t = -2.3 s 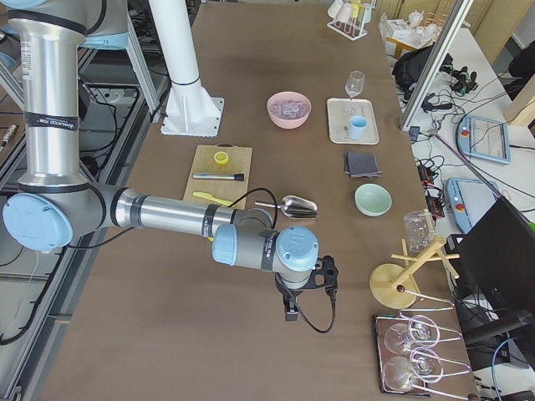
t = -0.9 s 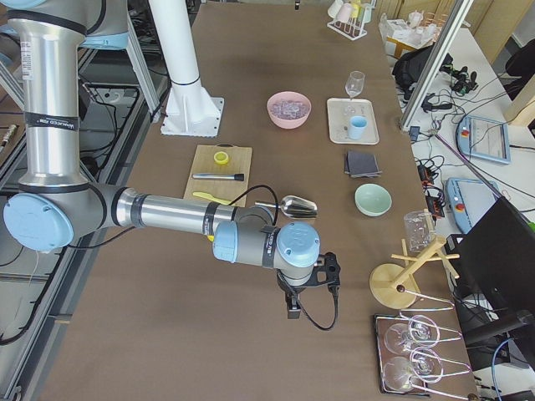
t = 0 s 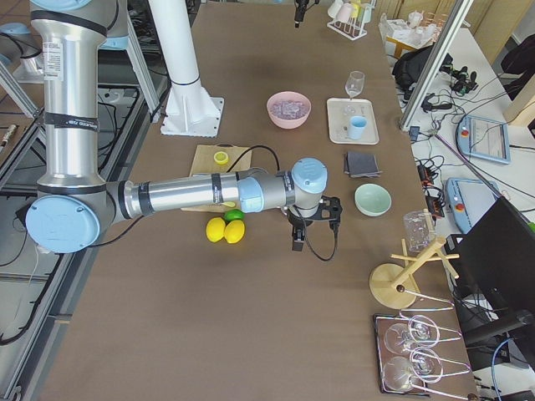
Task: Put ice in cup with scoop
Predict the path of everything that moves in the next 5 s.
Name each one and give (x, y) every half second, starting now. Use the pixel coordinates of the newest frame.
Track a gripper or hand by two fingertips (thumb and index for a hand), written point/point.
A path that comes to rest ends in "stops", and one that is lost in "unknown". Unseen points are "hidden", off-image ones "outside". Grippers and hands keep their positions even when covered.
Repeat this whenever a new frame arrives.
metal scoop: (293, 206) (293, 206) (293, 206) (293, 206) (293, 206) (293, 206) (297, 194) (302, 181) (304, 166) (298, 145) (291, 125)
robot's left gripper: (301, 23)/(297, 29) (305, 40)/(298, 45) (305, 48)/(295, 51) (307, 45)/(295, 48) (303, 52)/(289, 53) (296, 67)/(280, 67) (294, 79)/(277, 80) (297, 83)/(280, 84) (302, 87)/(285, 88) (305, 95)/(288, 96) (302, 102)/(285, 101)
robot's right gripper: (297, 221)/(296, 247) (291, 201)/(288, 224) (278, 192)/(276, 214) (267, 193)/(266, 213) (264, 196)/(262, 216) (264, 200)/(262, 218) (263, 207)/(263, 212) (267, 191)/(266, 195) (278, 178)/(281, 182) (292, 161)/(297, 163) (286, 150)/(292, 151)

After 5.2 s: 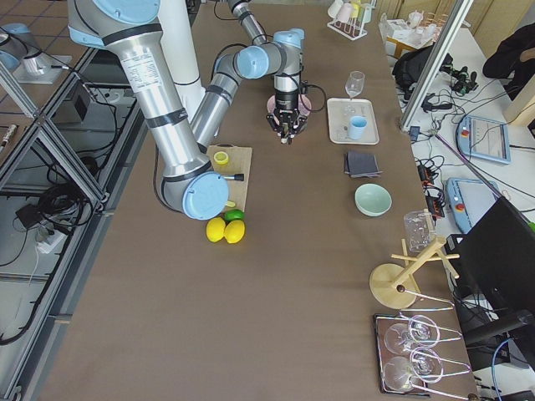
metal scoop: (288, 117) (289, 110) stops
robot's right gripper: (283, 143)/(289, 144) (278, 129)/(283, 129) (285, 119)/(291, 120) stops

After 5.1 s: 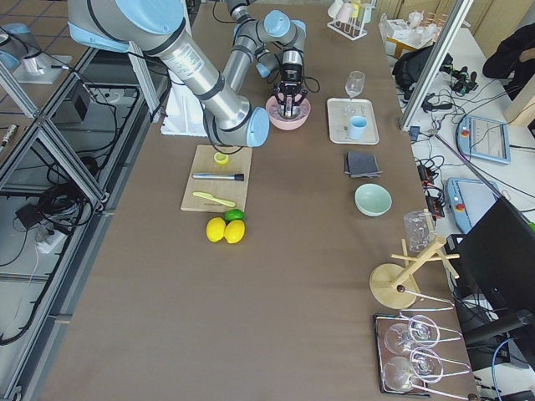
robot's left gripper: (296, 109)/(279, 107) (296, 108)/(279, 107) (297, 108)/(279, 107) (297, 107)/(279, 106) (296, 107)/(279, 105) (296, 106)/(279, 105) (296, 106)/(279, 105) (299, 105)/(281, 104) (310, 100)/(293, 99) stops
robot's right gripper: (285, 117)/(290, 117) (285, 117)/(291, 117) (286, 118)/(291, 118) (286, 119)/(291, 120) (286, 120)/(291, 120) (285, 119)/(290, 120) (285, 120)/(290, 121) (284, 122)/(288, 123) (280, 124)/(284, 125) stops

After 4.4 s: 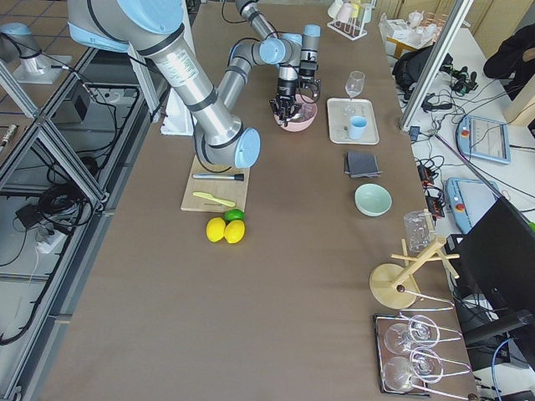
metal scoop: (293, 114) (294, 114) (295, 114) (295, 111) (296, 107) (296, 104) (308, 99) (317, 88) (326, 75) (318, 84) (305, 98)
human hand: (525, 55)/(523, 60) (521, 49)/(518, 52) (518, 43)/(512, 44) (519, 41)/(514, 43) (520, 40)/(517, 44) (522, 39)/(521, 44) stops
robot's right gripper: (280, 126)/(285, 127) (280, 127)/(285, 128) (281, 126)/(285, 127) (280, 122)/(284, 124) (279, 120)/(283, 122) (278, 118)/(282, 120) (288, 118)/(292, 120) (305, 101)/(308, 104) (309, 96)/(312, 99) (297, 107)/(300, 110) (281, 114)/(284, 116)

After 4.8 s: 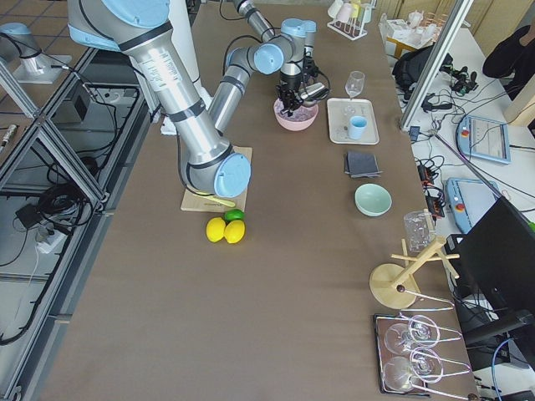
metal scoop: (309, 94) (297, 103) (290, 107) (286, 107) (282, 108) (283, 109) (285, 111) (288, 111) (290, 112) (293, 112) (295, 111)
robot's right gripper: (287, 113)/(290, 116) (274, 114)/(278, 117) (270, 110)/(274, 112) (264, 110)/(268, 112) (267, 109)/(271, 111) (269, 110)/(273, 112) (272, 114)/(277, 116) (276, 113)/(281, 115) (279, 113)/(284, 115) (281, 116)/(286, 118) (282, 119)/(286, 121)

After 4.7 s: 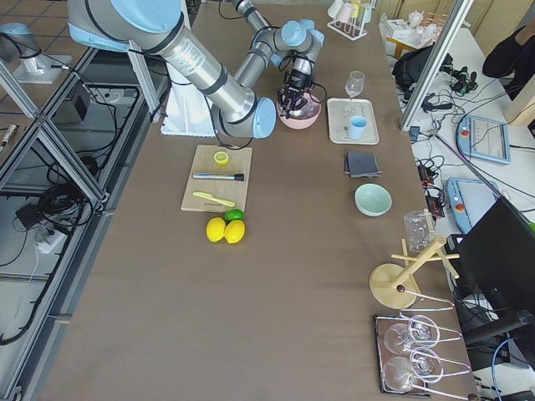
metal scoop: (294, 112) (296, 111) (298, 111) (299, 110) (301, 109) (302, 109) (304, 104) (306, 99) (314, 91) (327, 101) (339, 111)
robot's right gripper: (281, 117)/(285, 119) (282, 119)/(287, 121) (281, 118)/(286, 119) (283, 120)/(287, 122) (285, 120)/(289, 122) (285, 119)/(289, 121) (285, 118)/(289, 120) (285, 115)/(289, 117) (295, 115)/(299, 117) (307, 117)/(311, 119) (313, 126)/(316, 129)

